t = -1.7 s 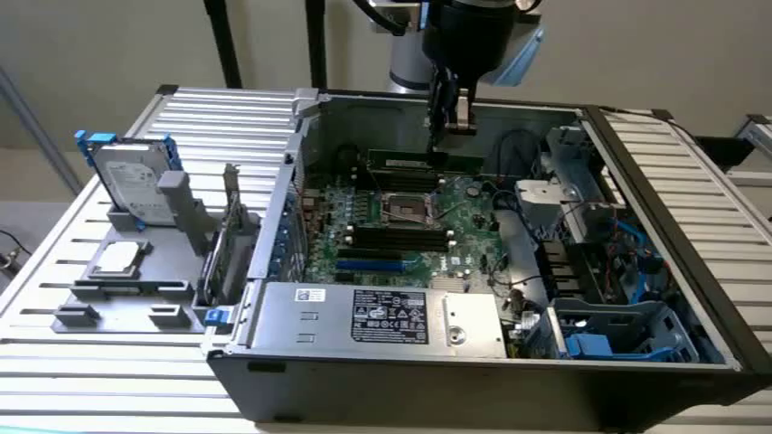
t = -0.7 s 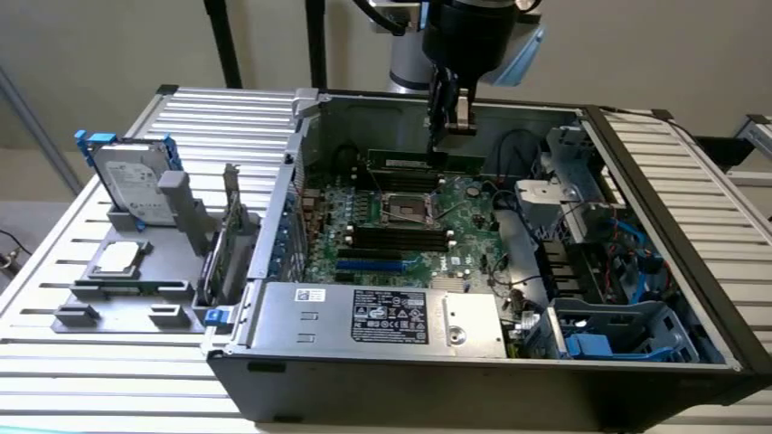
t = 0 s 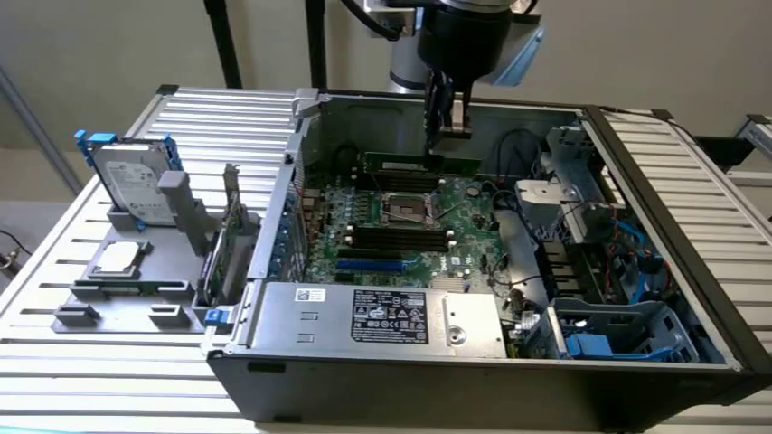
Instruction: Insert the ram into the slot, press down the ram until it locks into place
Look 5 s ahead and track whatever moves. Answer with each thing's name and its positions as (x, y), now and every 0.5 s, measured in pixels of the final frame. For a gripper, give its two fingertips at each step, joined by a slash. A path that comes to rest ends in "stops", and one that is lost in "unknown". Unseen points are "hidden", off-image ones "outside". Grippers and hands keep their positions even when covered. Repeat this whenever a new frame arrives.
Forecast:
green RAM stick: (422, 165) (417, 170) (413, 176) (412, 181) (411, 186) (410, 192) (409, 198) (408, 203) (407, 208) (406, 214) (405, 219)
black robot gripper: (434, 168)/(433, 162) (428, 173)/(427, 167) (424, 178)/(423, 172) (423, 183)/(422, 177) (421, 189)/(421, 183) (420, 194)/(420, 188) (419, 200)/(419, 194) (418, 205)/(418, 199) (417, 211)/(417, 205) (415, 216)/(415, 210) (414, 221)/(414, 215)

